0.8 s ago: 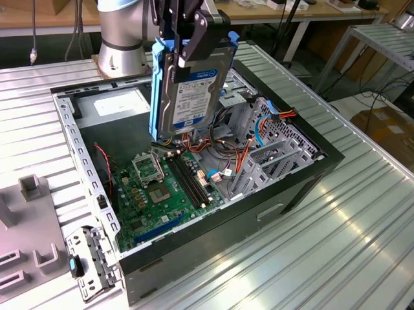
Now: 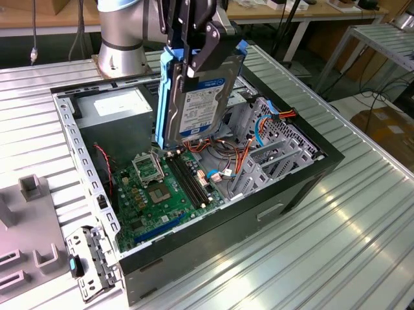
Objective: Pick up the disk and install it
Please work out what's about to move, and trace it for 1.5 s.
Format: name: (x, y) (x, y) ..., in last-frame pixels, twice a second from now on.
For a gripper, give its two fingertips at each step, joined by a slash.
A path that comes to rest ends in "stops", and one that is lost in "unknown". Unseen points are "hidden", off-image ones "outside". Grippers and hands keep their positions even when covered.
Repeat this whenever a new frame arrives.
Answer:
hard disk in blue caddy: (199, 96) (209, 100) (219, 100) (231, 96)
gripper: (181, 77)/(191, 90) (189, 83)/(200, 96) (204, 81)/(215, 94) (218, 79)/(229, 91)

